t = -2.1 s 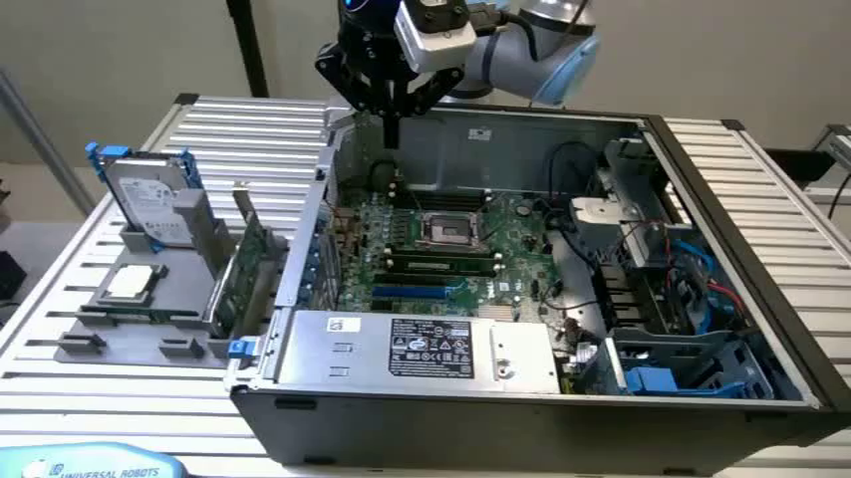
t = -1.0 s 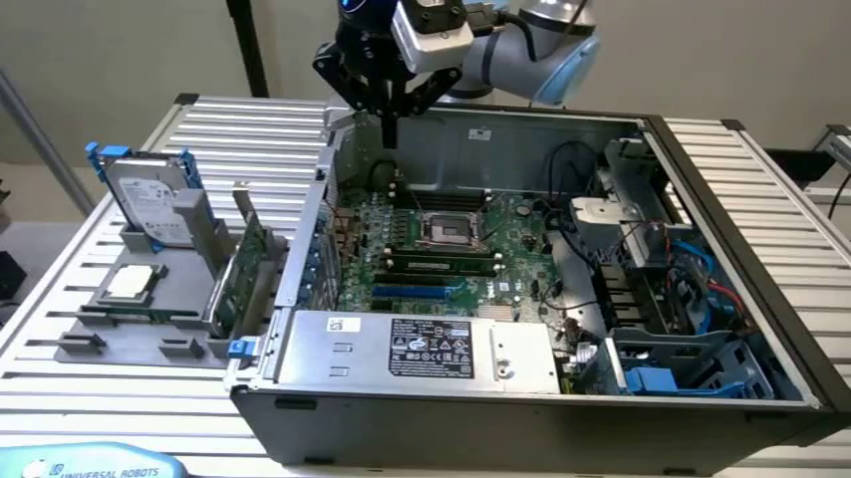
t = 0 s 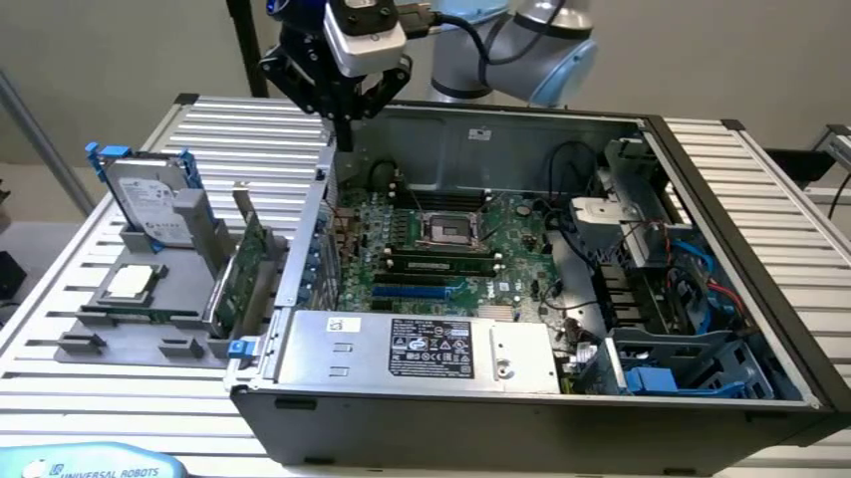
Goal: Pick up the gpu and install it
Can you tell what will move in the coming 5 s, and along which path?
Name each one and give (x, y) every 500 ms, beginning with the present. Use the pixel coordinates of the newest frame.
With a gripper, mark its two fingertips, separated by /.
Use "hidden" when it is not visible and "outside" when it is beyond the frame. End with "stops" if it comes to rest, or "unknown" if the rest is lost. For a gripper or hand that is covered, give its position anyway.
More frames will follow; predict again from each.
gripper: (347, 149)/(347, 149) (324, 151)/(323, 151) (300, 153)/(300, 153) (277, 157)/(276, 157) (253, 160)/(253, 160) (230, 164)/(230, 164) (211, 169)/(210, 169) (211, 169)/(210, 169) (211, 169)/(210, 169) (213, 169)/(208, 169) (222, 169)/(198, 168)

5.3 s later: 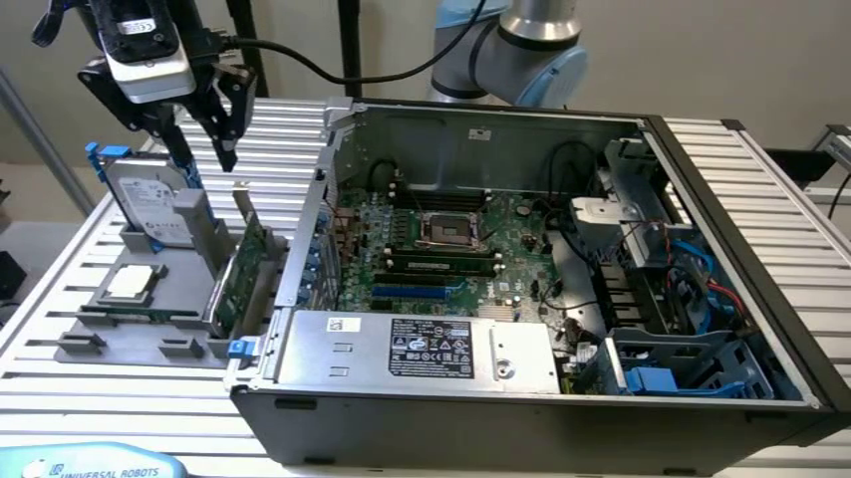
gripper: (229, 169)/(191, 167) (235, 174)/(185, 171) (235, 181)/(185, 179) (234, 190)/(186, 187) (234, 200)/(186, 197) (235, 211)/(186, 208) (235, 221)/(188, 218) (236, 231)/(189, 228) (238, 238)/(191, 235) (241, 244)/(195, 242) (242, 250)/(197, 248)

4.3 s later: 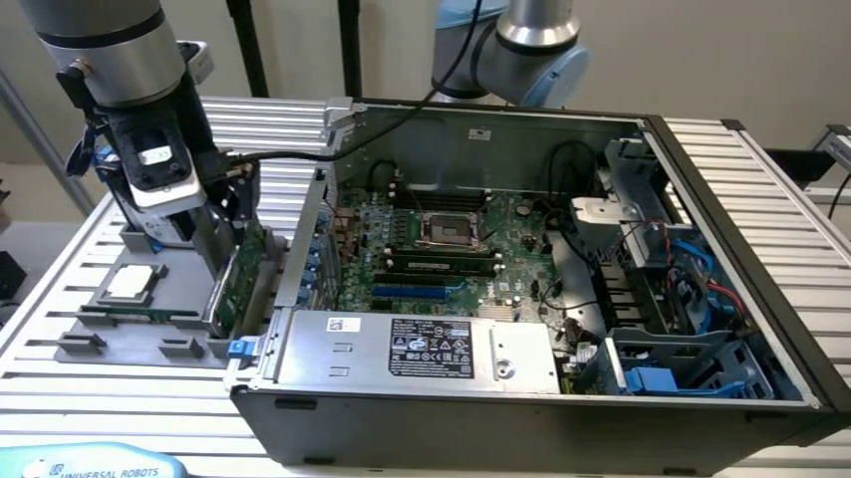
gripper: (240, 242)/(193, 239) (242, 248)/(196, 245) (243, 253)/(198, 251) (244, 259)/(200, 256) (246, 264)/(202, 262) (248, 267)/(205, 265) (250, 270)/(208, 267) stops

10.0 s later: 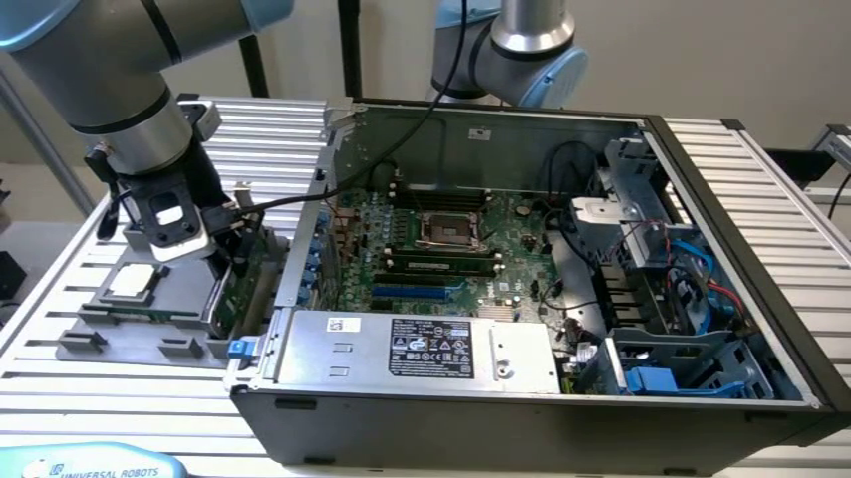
green graphics card: (238, 274) (238, 274) (238, 274) (238, 274) (237, 274) (234, 268) (231, 262) (228, 253) (224, 243) (219, 231) (214, 219)
gripper: (243, 274)/(229, 274) (243, 274)/(228, 274) (242, 274)/(228, 274) (242, 274)/(228, 274) (242, 274)/(228, 274) (240, 269)/(226, 269) (237, 262)/(223, 262) (233, 254)/(219, 254) (229, 242)/(214, 242) (224, 227)/(208, 227) (221, 211)/(204, 212)

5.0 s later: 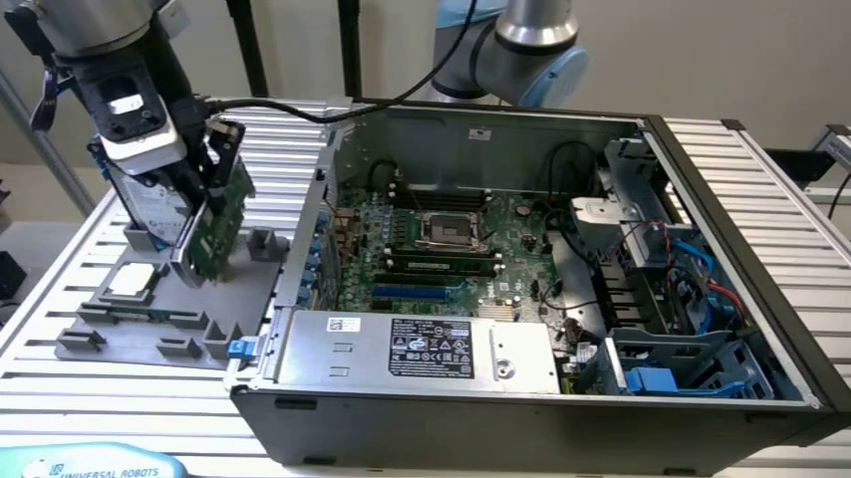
green graphics card: (214, 219) (215, 205) (220, 190) (231, 174) (242, 159) (259, 147) (278, 143) (299, 141) (321, 141) (347, 143) (368, 145)
gripper: (221, 211)/(204, 212) (222, 194)/(204, 195) (225, 176)/(208, 177) (238, 156)/(220, 157) (254, 136)/(235, 137) (273, 123)/(253, 123) (294, 119)/(274, 118) (318, 117)/(297, 117) (341, 117)/(321, 117) (366, 118)/(346, 118) (392, 123)/(372, 122)

